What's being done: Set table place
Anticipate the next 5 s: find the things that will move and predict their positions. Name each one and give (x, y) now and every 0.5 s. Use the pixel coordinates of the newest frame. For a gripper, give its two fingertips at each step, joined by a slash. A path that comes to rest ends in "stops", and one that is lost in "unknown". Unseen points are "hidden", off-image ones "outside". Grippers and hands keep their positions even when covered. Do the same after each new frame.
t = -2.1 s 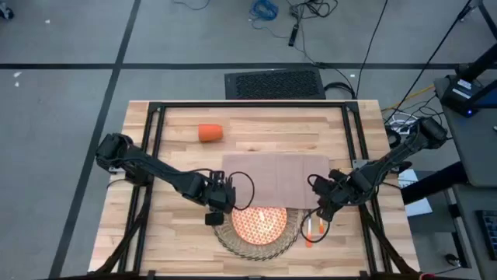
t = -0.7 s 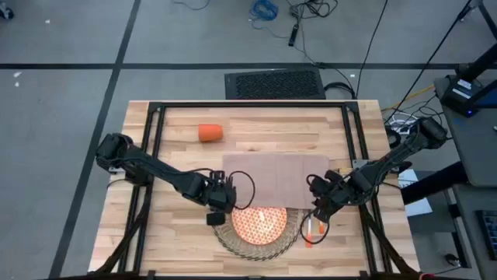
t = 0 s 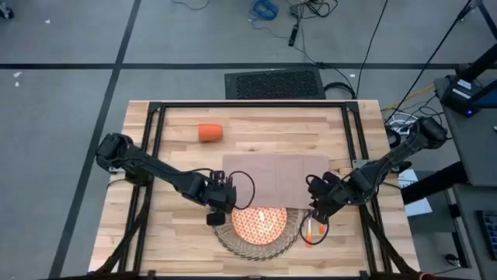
left gripper: (221, 205)/(233, 205) (220, 202)/(234, 202) (219, 200)/(235, 200) (220, 171)/(236, 171) (219, 156)/(235, 154) (222, 156)/(234, 154) (225, 156)/(233, 155) (229, 156)/(234, 154) (232, 155)/(236, 153) (235, 153)/(238, 153) (233, 150)/(236, 150)
right gripper: (311, 204)/(322, 210) (306, 199)/(318, 206) (301, 194)/(315, 202) (296, 174)/(312, 180) (304, 165)/(320, 171) (307, 161)/(321, 167) (311, 158)/(321, 163) (311, 156)/(319, 161) (309, 156)/(314, 160) (306, 156)/(310, 158) (305, 154)/(308, 156)

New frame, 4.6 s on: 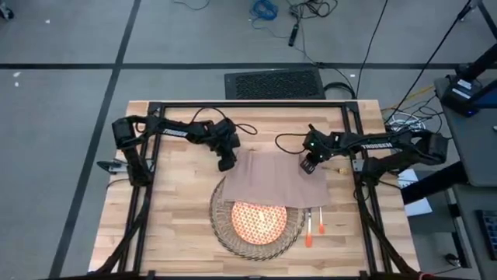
pink cloth napkin: (276, 177) (274, 175) (273, 173) (272, 171) (272, 172) (272, 172) (272, 172) (272, 173) (269, 173) (266, 173) (259, 172)
orange cup: hidden hidden hidden hidden hidden (210, 111) (210, 114) (210, 120) (210, 124) stops
left gripper: (235, 153)/(238, 152) (233, 150)/(236, 149) (230, 146)/(233, 145) (229, 144)/(232, 143) (231, 150)/(237, 147) (232, 156)/(241, 152) (235, 162)/(241, 160) (235, 165)/(241, 163) (235, 167)/(240, 166) stops
right gripper: (306, 156)/(309, 158) (305, 154)/(308, 156) (304, 152)/(307, 154) (303, 151)/(306, 154) (299, 158)/(303, 161) (292, 162)/(297, 165) (286, 166)/(290, 169) (285, 173)/(290, 176) (283, 177)/(287, 179) (280, 178)/(283, 180) (271, 170)/(275, 173)

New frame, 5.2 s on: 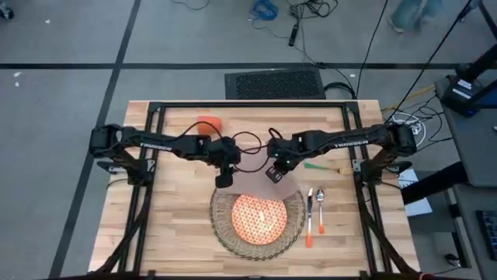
pink cloth napkin: (257, 171) (251, 170) (246, 172) (246, 173) (246, 171) (247, 170) (245, 170) (245, 168) (245, 165) (244, 161) (244, 159)
orange cup: (210, 125) (210, 119) (210, 114) (210, 113) (210, 117) (210, 120) (209, 124) (209, 124) (209, 124) (209, 121) (209, 118)
left gripper: (235, 171)/(239, 170) (232, 177)/(237, 175) (230, 183)/(235, 181) (230, 183)/(235, 182) (230, 174)/(238, 172) (231, 166)/(242, 164) (234, 163)/(248, 161) (235, 160)/(248, 158) (239, 155)/(251, 154) (242, 150)/(251, 150) (242, 150)/(249, 149)
right gripper: (269, 167)/(273, 170) (257, 163)/(261, 165) (252, 159)/(256, 161) (253, 162)/(258, 165) (257, 164)/(265, 168) (260, 167)/(270, 172) (260, 179)/(273, 183) (259, 188)/(272, 191) (259, 193)/(271, 196) stops

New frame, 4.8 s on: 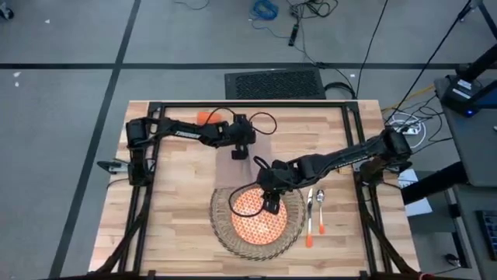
left gripper: (242, 149)/(249, 149) (242, 152)/(247, 151) (242, 155)/(246, 155) (241, 161)/(244, 160) (239, 168)/(242, 167) (236, 171)/(240, 170) (235, 171)/(240, 170) (236, 167)/(244, 165) (238, 164)/(247, 161) (239, 167)/(246, 165) (240, 170)/(246, 168)
right gripper: (260, 195)/(270, 198) (259, 191)/(266, 193) (258, 187)/(262, 189) (256, 186)/(259, 188) (254, 186)/(258, 188) (252, 187)/(257, 190) (252, 186)/(259, 189) (259, 176)/(267, 180) (265, 164)/(275, 170) (265, 158)/(273, 164) (262, 154)/(269, 160)

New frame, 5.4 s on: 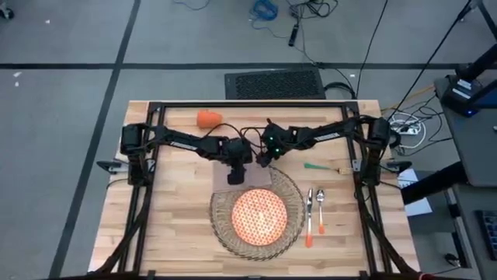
pink cloth napkin: (242, 163) (242, 163) (244, 161) (248, 160) (249, 159) (249, 158) (250, 157) stops
left gripper: (241, 170)/(246, 169) (241, 170)/(246, 168) (243, 168)/(248, 166) (241, 165)/(246, 164) (235, 163)/(242, 161) (235, 162)/(242, 161) (235, 162)/(242, 160) (235, 163)/(241, 161) (218, 165)/(227, 160) (204, 167)/(215, 160) (202, 172)/(212, 167)
right gripper: (257, 154)/(263, 159) (260, 157)/(264, 160) (259, 156)/(263, 159) (258, 154)/(262, 157) (258, 154)/(262, 157) (256, 153)/(260, 156) (255, 151)/(259, 154) (257, 149)/(263, 152) (247, 165)/(257, 167) (237, 178)/(249, 179) (230, 180)/(239, 181)

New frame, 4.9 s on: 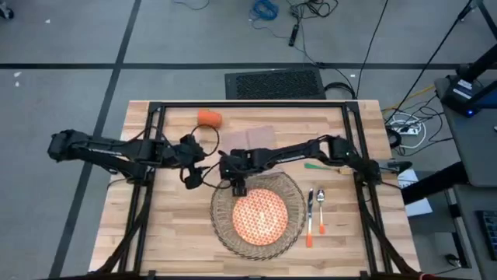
left gripper: (202, 172)/(211, 166) (203, 173)/(213, 168) (203, 173)/(213, 168) (203, 173)/(213, 168) (203, 173)/(213, 168) (207, 171)/(216, 166) (212, 169)/(219, 163) (218, 166)/(224, 160) (226, 162)/(231, 155) (229, 159)/(234, 153) (233, 159)/(236, 155)
right gripper: (230, 180)/(240, 180) (231, 180)/(237, 181) (230, 179)/(236, 180) (230, 178)/(235, 179) (230, 177)/(234, 177) (235, 180)/(239, 181) (241, 183)/(244, 185) stops

